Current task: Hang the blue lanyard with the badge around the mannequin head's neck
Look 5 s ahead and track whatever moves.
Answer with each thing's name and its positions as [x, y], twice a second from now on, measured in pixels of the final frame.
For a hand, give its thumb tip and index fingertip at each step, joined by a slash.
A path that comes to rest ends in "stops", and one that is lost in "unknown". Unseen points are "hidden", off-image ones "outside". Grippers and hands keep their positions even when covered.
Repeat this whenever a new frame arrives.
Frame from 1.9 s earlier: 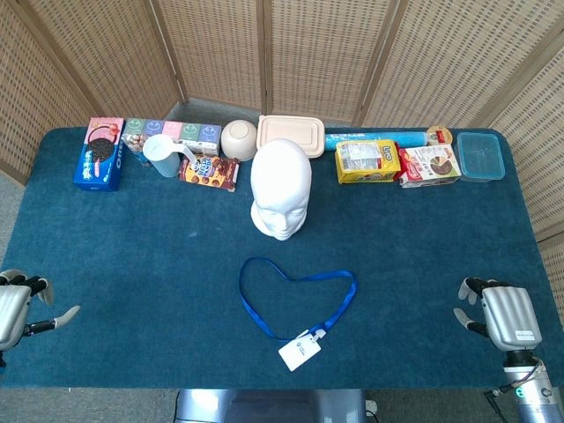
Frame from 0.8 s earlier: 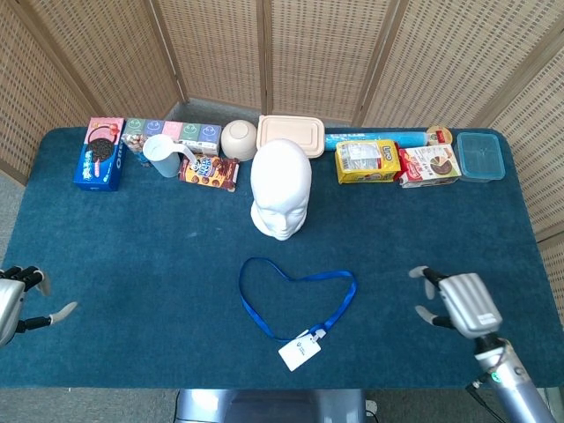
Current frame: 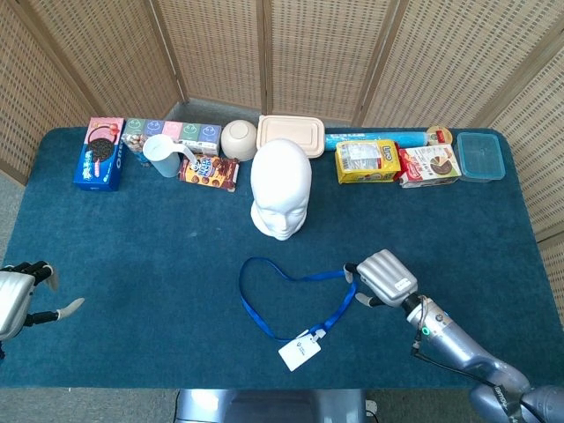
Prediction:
left robot hand: [84, 299]/[56, 290] [86, 300]/[60, 290] [89, 302]/[64, 286] [90, 303]/[67, 287] [91, 304]/[68, 287] [90, 304]/[68, 287] [92, 305]/[71, 286] [94, 304]/[73, 285] stops
right robot hand: [356, 295]/[349, 280] [351, 297]/[340, 284] [352, 295]/[338, 281] [352, 295]/[338, 281] [351, 294]/[338, 281] [351, 292]/[339, 282] [351, 291]/[341, 281] stops

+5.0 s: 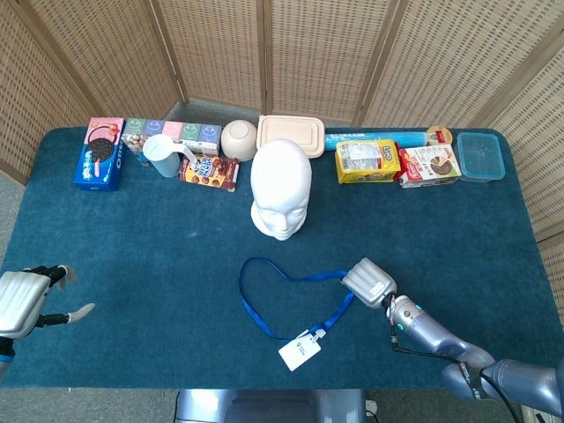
left robot hand: [94, 304]/[76, 283] [102, 303]/[85, 279] [132, 305]/[131, 276] [167, 301]/[183, 278] [198, 301]/[215, 283] [222, 302]/[240, 287] [235, 302]/[253, 288] [244, 303]/[263, 288] [242, 302]/[259, 287] [241, 300]/[255, 288] [240, 298]/[250, 288]
right robot hand: [352, 289]/[345, 283] [350, 288]/[344, 282] [352, 287]/[345, 281] [352, 286]/[345, 280] [353, 286]/[346, 280] [354, 285]/[348, 279] [357, 285]/[351, 278] stops

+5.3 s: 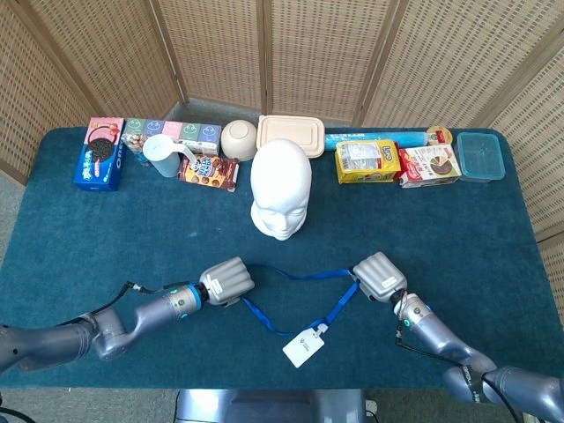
blue lanyard with white badge: [300, 315] [295, 313] [285, 295] [282, 263] [273, 229] [264, 218] [252, 214] [244, 209] [247, 195] [251, 181] [253, 174]
left robot hand: [240, 297]/[247, 287] [234, 289]/[241, 277] [228, 273]/[232, 261] [222, 253]/[220, 241] [210, 225]/[204, 214] [196, 203]/[187, 193] [183, 192]/[173, 183] [176, 181]/[164, 173] [178, 162]/[167, 155] [186, 151]/[176, 143] [188, 140]/[178, 133]
right robot hand: [359, 282]/[352, 275] [351, 279]/[345, 271] [340, 268]/[335, 260] [342, 249]/[337, 241] [341, 226]/[337, 217] [336, 209]/[331, 198] [322, 209]/[317, 198] [312, 203]/[307, 191] [312, 184]/[307, 174] [316, 167]/[311, 156] [317, 154]/[312, 144]

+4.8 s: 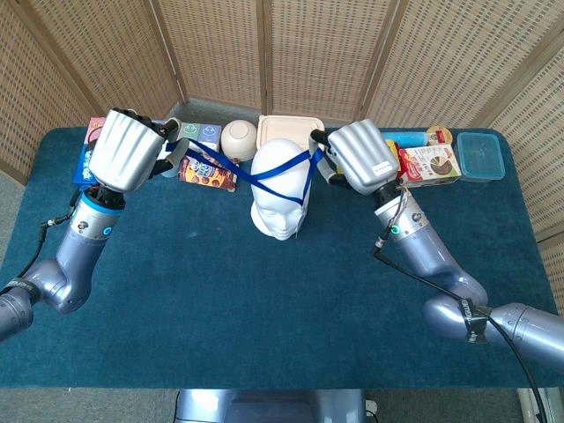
blue lanyard with white badge: [252, 175] [254, 171] [259, 161] [259, 153] [265, 159] [264, 161] [265, 165] [268, 163] [279, 176] [283, 195] [274, 211]
left robot hand: [187, 141]/[176, 134] [190, 137]/[182, 130] [198, 129]/[190, 123] [195, 120]/[188, 115] [204, 137]/[198, 132] [195, 154]/[189, 150] [191, 152]/[184, 148] [186, 152]/[175, 149] [196, 167]/[185, 164] [213, 183]/[201, 181] [210, 192]/[198, 189]
right robot hand: [317, 158]/[312, 147] [317, 149]/[311, 138] [319, 134]/[313, 123] [323, 123]/[317, 114] [323, 133]/[317, 123] [323, 145]/[316, 136] [328, 144]/[323, 133] [345, 138]/[338, 129] [356, 153]/[350, 143] [352, 174]/[347, 164] [338, 193]/[333, 183]

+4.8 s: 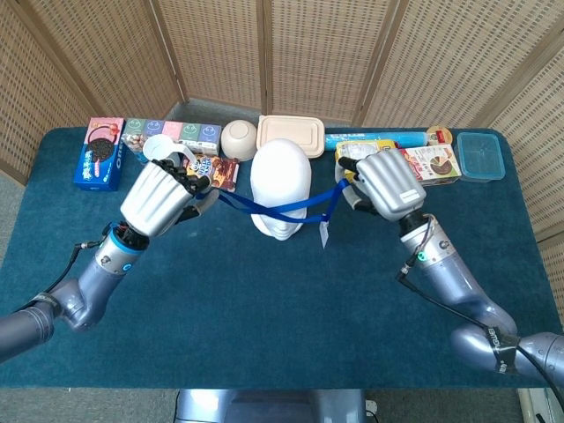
blue lanyard with white badge: [280, 209] [265, 214] [251, 216] [242, 210] [241, 201] [241, 191] [237, 185] [236, 182] [241, 179] [248, 178] [251, 174]
left robot hand: [218, 191]/[205, 189] [200, 192]/[188, 189] [183, 190]/[171, 186] [174, 175]/[162, 171] [175, 162]/[164, 157] [179, 149]/[168, 145] [179, 139]/[168, 135] [178, 136]/[166, 132] [179, 136]/[169, 132] [182, 136]/[173, 131] [184, 134]/[176, 130]
right robot hand: [345, 188]/[339, 178] [329, 200]/[325, 190] [315, 210]/[311, 199] [307, 204]/[302, 194] [301, 197]/[296, 187] [301, 184]/[296, 174] [295, 174]/[289, 163] [293, 164]/[288, 154] [301, 154]/[295, 143] [308, 145]/[303, 135] [311, 138]/[306, 128]

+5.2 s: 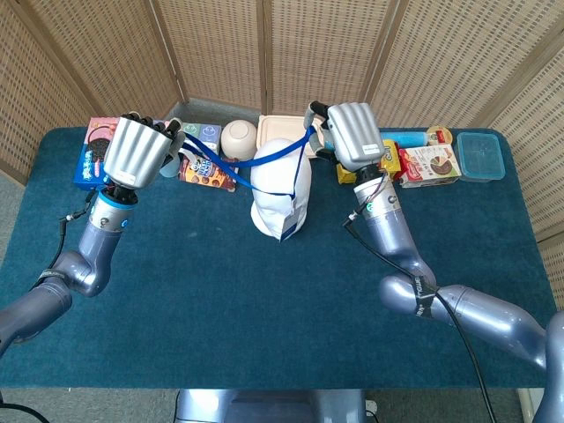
blue lanyard with white badge: [252, 173] [256, 174] [257, 171] [257, 169] [261, 172] [266, 172] [267, 171] [266, 177] [269, 180] [271, 175] [275, 178]
left robot hand: [184, 134]/[176, 130] [188, 145]/[182, 140] [186, 141]/[181, 137] [186, 139]/[180, 134] [193, 146]/[188, 141] [203, 143]/[200, 138] [208, 141]/[205, 135] [205, 152]/[203, 147] [207, 161]/[205, 155] [207, 155]/[204, 150] [211, 160]/[209, 154]
right robot hand: [312, 136]/[308, 126] [315, 139]/[310, 130] [318, 138]/[314, 128] [321, 136]/[316, 127] [323, 139]/[319, 130] [323, 136]/[317, 127] [322, 137]/[317, 128] [320, 142]/[316, 134] [323, 145]/[319, 137] [330, 138]/[325, 130] [333, 144]/[329, 136]

